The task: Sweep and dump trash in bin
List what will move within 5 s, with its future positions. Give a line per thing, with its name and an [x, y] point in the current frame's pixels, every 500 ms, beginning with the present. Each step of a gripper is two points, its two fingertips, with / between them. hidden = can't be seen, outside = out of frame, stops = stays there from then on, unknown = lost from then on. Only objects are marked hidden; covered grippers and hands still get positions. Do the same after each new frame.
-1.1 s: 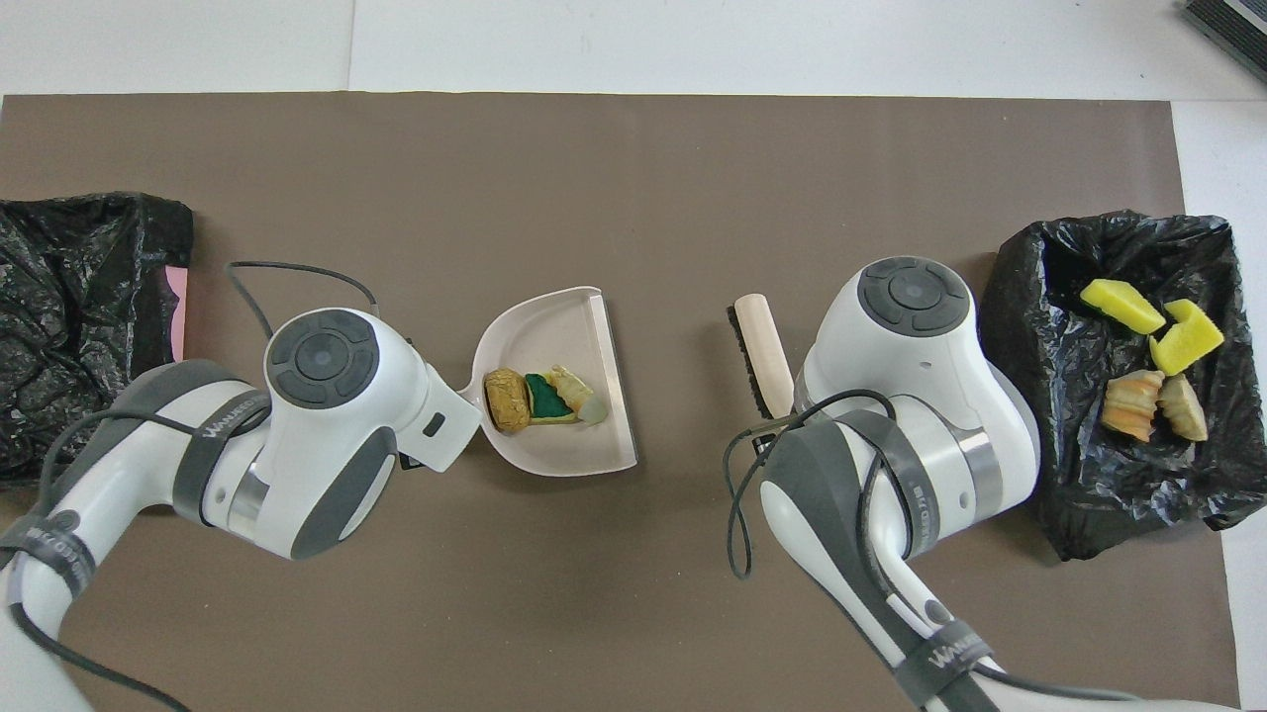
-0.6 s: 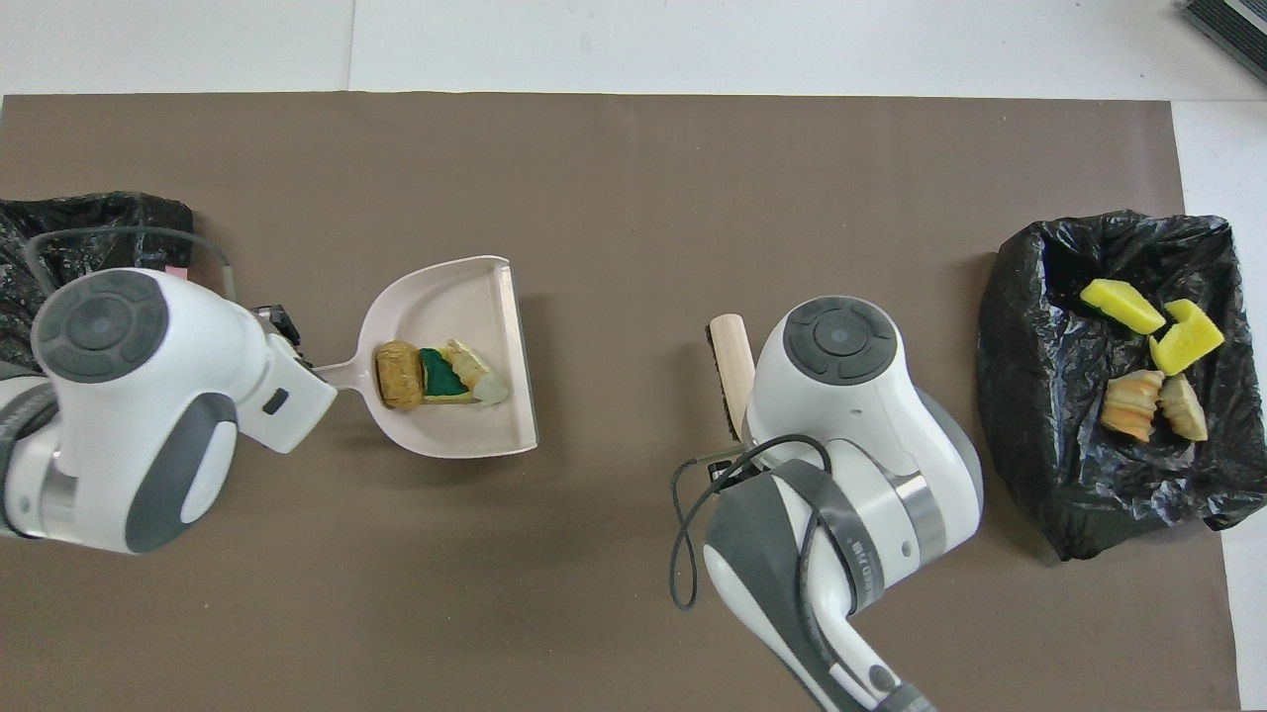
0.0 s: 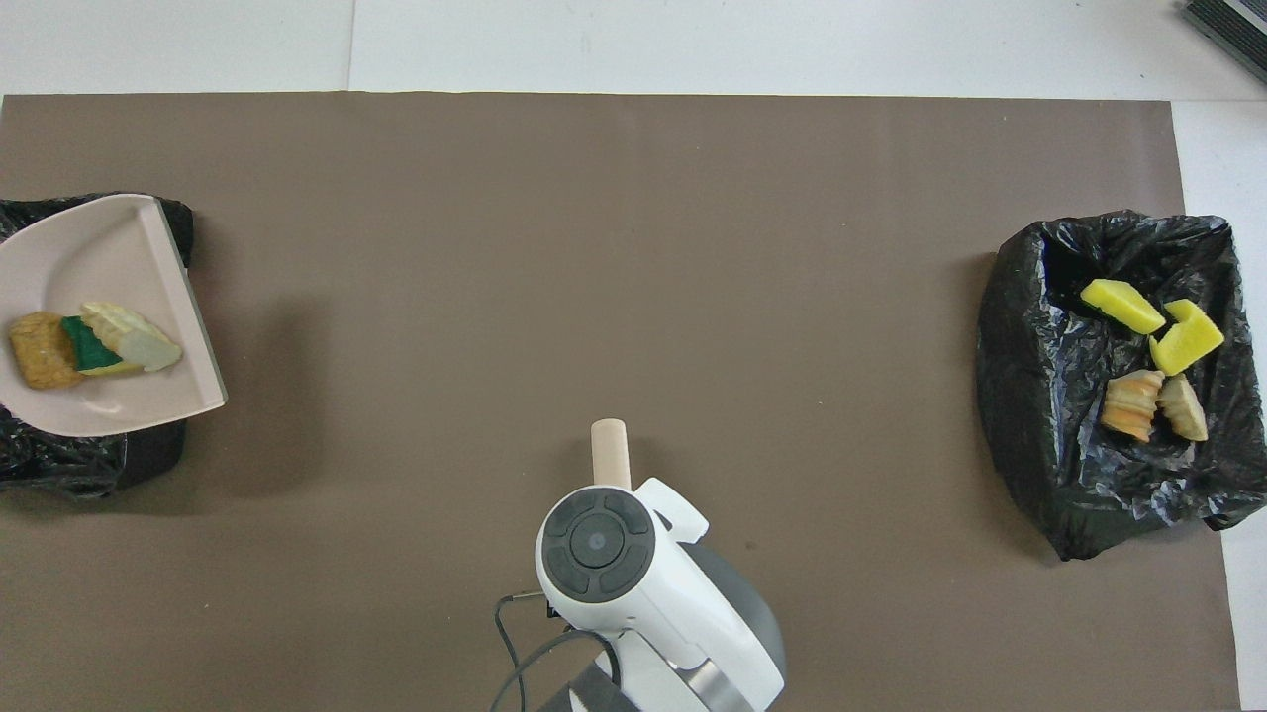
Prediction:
beige dustpan: [89, 322] [10, 328] [2, 373] [2, 376] hidden [24, 340] [280, 267] [454, 255] [557, 252] [590, 256] [600, 262]
beige hand brush: [618, 550] [591, 567] stops
brown nugget: [42, 350] hidden hidden hidden [2, 346] hidden hidden [4, 358] stops
green and yellow sponge: [93, 346] hidden hidden hidden [26, 401] hidden hidden [26, 401] stops
croissant piece: [131, 334] [15, 359] [6, 392] [24, 385] [75, 362] hidden hidden [75, 362] stops
robot's left gripper: outside outside outside outside outside outside [196, 366]/[171, 348] [437, 353]/[410, 346] [568, 342]/[543, 341] [597, 334]/[573, 334] [608, 348]/[579, 347]
robot's right gripper: [639, 602]/[616, 604] [609, 609]/[588, 610] [621, 594]/[547, 597] [664, 529]/[578, 528] [748, 443]/[658, 436] [875, 362]/[783, 370] [1044, 306]/[947, 320] [1188, 310]/[1084, 320] [1214, 335]/[1106, 335] [1232, 342]/[1122, 341] [1235, 339]/[1124, 338]

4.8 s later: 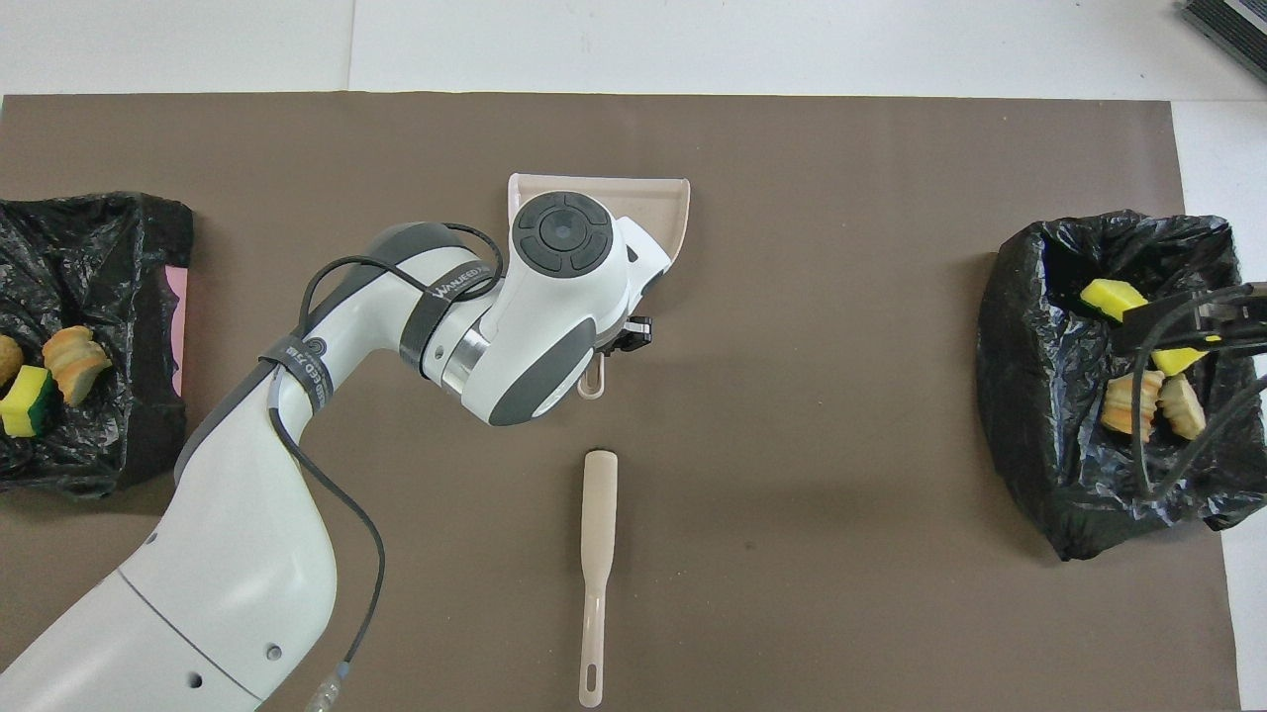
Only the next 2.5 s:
robot's left gripper: [603, 344]/[579, 343] [621, 341]/[558, 339] [503, 319]/[417, 311] [263, 336]/[157, 315] [93, 361]/outside [119, 363]/outside

